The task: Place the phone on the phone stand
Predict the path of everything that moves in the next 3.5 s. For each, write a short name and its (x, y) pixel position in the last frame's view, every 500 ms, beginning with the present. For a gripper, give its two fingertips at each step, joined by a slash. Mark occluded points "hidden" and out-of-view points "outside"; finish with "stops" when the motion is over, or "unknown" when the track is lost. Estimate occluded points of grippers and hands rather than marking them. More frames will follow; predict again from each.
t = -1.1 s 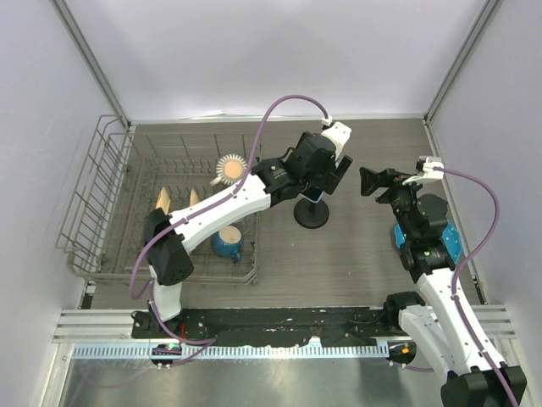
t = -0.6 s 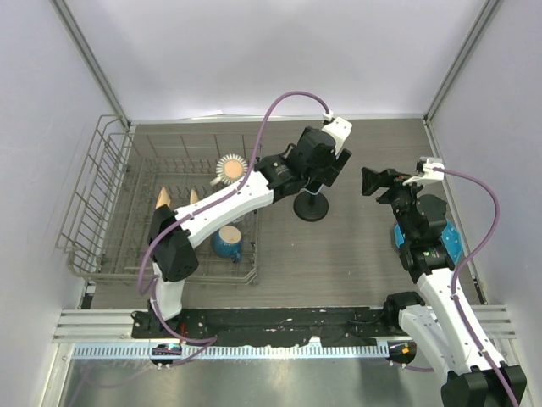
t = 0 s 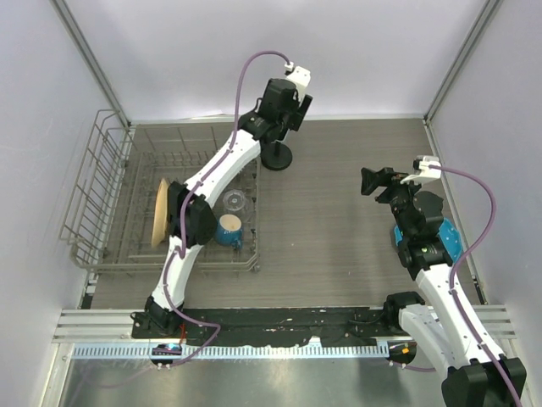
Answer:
robot's left gripper: (273, 104)/(295, 114) (265, 105)/(289, 111) (264, 104)/(288, 108) (262, 109)/(287, 111) (263, 109)/(287, 111) (261, 110)/(292, 111) (210, 133)/(244, 127) (99, 172)/(121, 168)
robot's right gripper: (365, 169)/(390, 171) (364, 169)/(389, 171) (363, 169)/(389, 171) (363, 169)/(388, 171) (361, 170)/(386, 172) (360, 170)/(385, 172) (370, 164)/(397, 172) (420, 165)/(452, 176)

